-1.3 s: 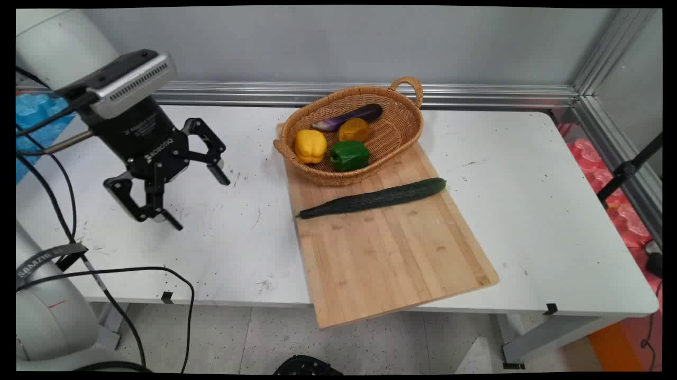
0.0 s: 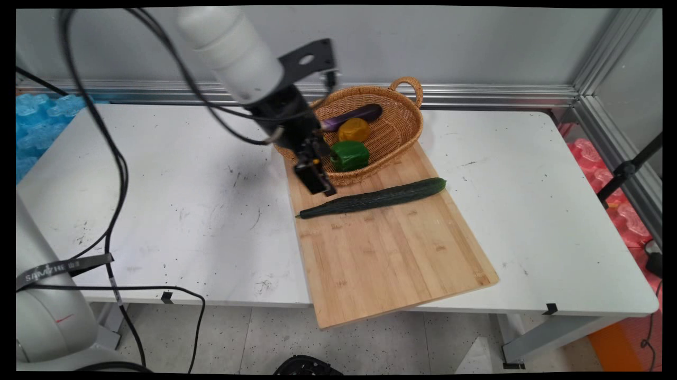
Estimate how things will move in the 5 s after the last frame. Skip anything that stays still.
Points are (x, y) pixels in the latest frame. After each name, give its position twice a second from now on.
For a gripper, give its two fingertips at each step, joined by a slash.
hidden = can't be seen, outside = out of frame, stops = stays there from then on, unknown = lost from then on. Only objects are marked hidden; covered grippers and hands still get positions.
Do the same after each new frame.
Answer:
long green cucumber: (374, 198) (374, 198) (374, 198) (374, 198) (374, 200) (375, 201) (370, 189) (362, 169) (334, 127) (305, 88) (311, 84)
black two-finger gripper: (331, 194)/(328, 158) (369, 192)/(359, 160) (399, 195)/(386, 166) (419, 204)/(404, 175) (425, 209)/(411, 182) (422, 205)/(415, 187) (417, 190)/(412, 175) (412, 170)/(408, 155) (388, 127)/(385, 111) (352, 90)/(348, 74) (353, 88)/(350, 73)

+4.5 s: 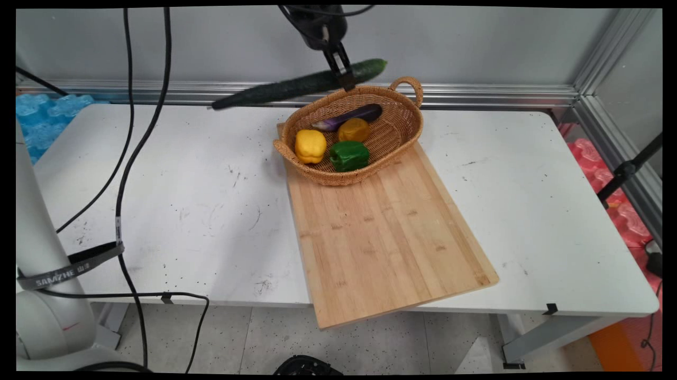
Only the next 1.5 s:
long green cucumber: (303, 85) (311, 84) (322, 88) (331, 98)
black two-finger gripper: (349, 88)/(346, 72) (353, 88)/(350, 73) (358, 94)/(355, 80) (363, 102)/(360, 90)

